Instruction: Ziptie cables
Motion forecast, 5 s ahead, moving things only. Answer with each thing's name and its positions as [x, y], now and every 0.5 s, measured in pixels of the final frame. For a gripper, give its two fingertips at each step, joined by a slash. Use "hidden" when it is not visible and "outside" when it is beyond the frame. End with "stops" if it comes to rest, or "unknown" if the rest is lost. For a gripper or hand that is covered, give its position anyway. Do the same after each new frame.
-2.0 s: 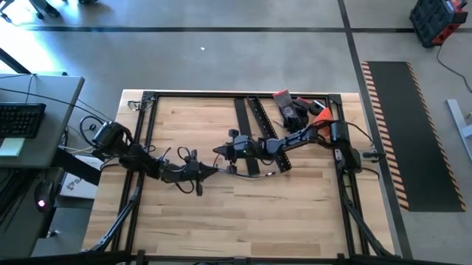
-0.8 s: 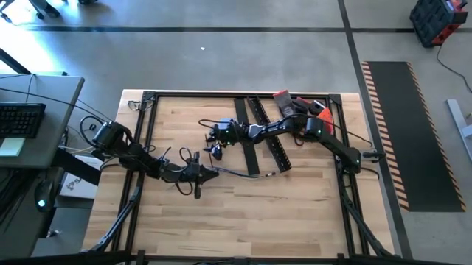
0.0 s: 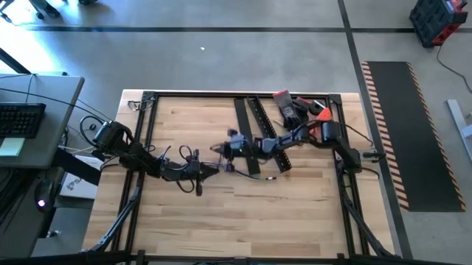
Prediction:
black zip tie: [220, 158] [217, 163] [215, 164] stops
robot's right gripper: [215, 150]/[215, 150] [216, 154]/[216, 154] [212, 156]/[212, 156] [210, 162]/[210, 162] [211, 162]/[211, 162] [211, 163]/[211, 163] [210, 163]/[210, 163] [209, 167]/[209, 167] [211, 166]/[211, 165] [213, 163]/[214, 158] [212, 160]/[212, 160]

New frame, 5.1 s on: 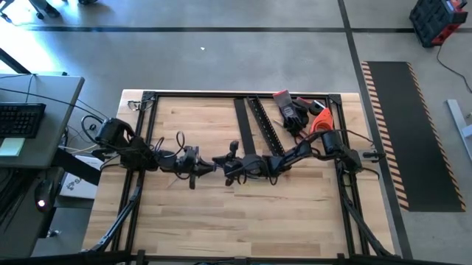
black zip tie: [215, 168] [215, 169] [215, 170] [215, 170] [215, 170] [218, 173] [223, 177] [227, 178] stops
robot's left gripper: [216, 168]/[216, 168] [217, 168]/[217, 168] [217, 170]/[217, 170] [216, 173]/[216, 173] [217, 172]/[217, 172] [221, 175]/[221, 175] [223, 173]/[223, 173] [225, 178]/[225, 178] [230, 176]/[230, 176] stops
robot's right gripper: [212, 160]/[212, 160] [212, 161]/[212, 161] [212, 166]/[212, 166] [219, 168]/[218, 161] [233, 180]/[231, 170] [224, 173]/[224, 172] [223, 171]/[222, 171] [230, 176]/[229, 167] [231, 185]/[234, 175] [230, 175]/[233, 171] [231, 179]/[233, 176]

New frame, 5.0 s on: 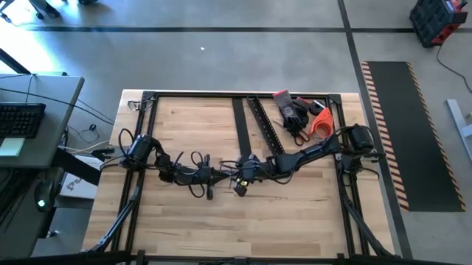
black zip tie: [231, 178] [231, 176] [232, 175] [232, 175] [233, 174] [233, 174] [233, 174] [234, 175] [237, 176] [239, 178] [240, 182]
robot's right gripper: [231, 179]/[233, 176] [228, 182]/[231, 177] [230, 179]/[231, 178] [236, 172]/[236, 172] [233, 173]/[233, 173] [234, 174]/[234, 174] [234, 174]/[234, 174] [233, 174]/[233, 174] [241, 188]/[241, 188] [246, 197]/[246, 197] [232, 183]/[233, 176]

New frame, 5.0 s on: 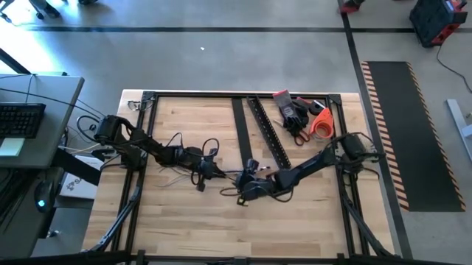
robot's right gripper: [232, 183]/[233, 176] [228, 181]/[229, 177] [226, 180]/[227, 176] [226, 179]/[226, 179] [246, 195]/[246, 195] [275, 210]/[275, 210] [255, 205]/[255, 204] [232, 181]/[234, 175] [229, 178]/[230, 177] [240, 187]/[240, 187] [235, 180]/[237, 175]

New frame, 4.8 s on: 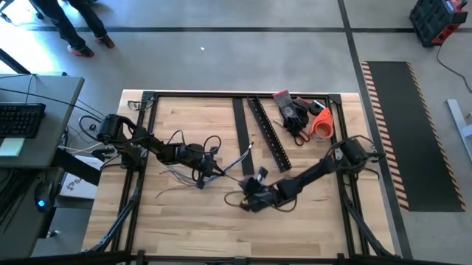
robot's right gripper: [239, 183]/[240, 182] [227, 179]/[230, 172] [226, 177]/[227, 174] [227, 177]/[227, 177] [244, 185]/[244, 185] [235, 183]/[238, 178] [228, 179]/[230, 174] [229, 178]/[229, 178] stops

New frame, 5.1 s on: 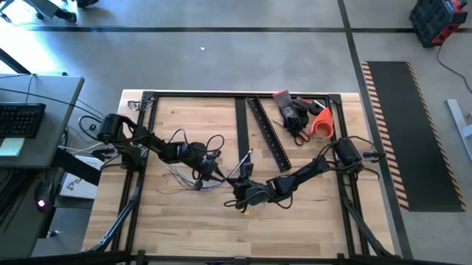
robot's right gripper: [227, 180]/[227, 180] [231, 185]/[231, 185] [238, 189]/[239, 189] [225, 183]/[227, 176] [224, 182]/[226, 177] [224, 183]/[226, 177] [222, 182]/[224, 177] [223, 181]/[224, 179] [221, 181]/[222, 179] [223, 180]/[223, 180] [231, 184]/[231, 184]

